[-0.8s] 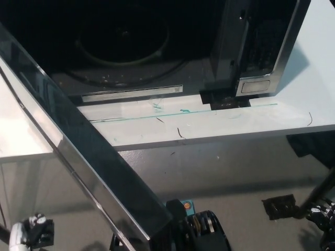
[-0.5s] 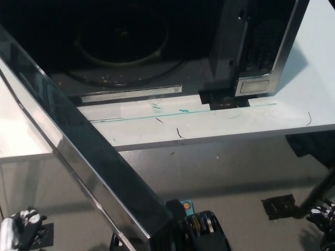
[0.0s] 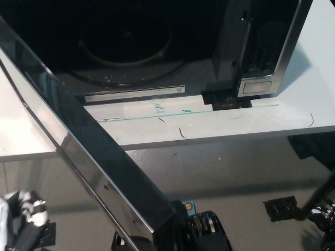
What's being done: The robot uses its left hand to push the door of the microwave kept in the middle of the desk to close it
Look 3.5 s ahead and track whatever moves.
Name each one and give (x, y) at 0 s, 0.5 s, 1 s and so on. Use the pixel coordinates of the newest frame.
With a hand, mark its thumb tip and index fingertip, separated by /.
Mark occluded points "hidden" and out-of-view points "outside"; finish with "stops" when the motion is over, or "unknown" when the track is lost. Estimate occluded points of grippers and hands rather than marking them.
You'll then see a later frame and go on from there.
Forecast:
microwave door: (79, 136) (116, 104) (131, 70) (131, 54) (131, 53) (127, 53) stops
left robot hand: (38, 195)/(29, 196) (105, 150)/(96, 154) (141, 110)/(132, 116) (136, 76)/(128, 80) (130, 61)/(123, 64) (125, 73)/(117, 77) (93, 147)/(85, 154) (61, 195)/(55, 202)
right robot hand: (309, 218)/(318, 207) (310, 221)/(316, 209) (310, 223)/(315, 210) (308, 226)/(314, 213) (308, 227)/(315, 215) (309, 228)/(315, 214) (309, 228)/(315, 214) (310, 224)/(316, 212)

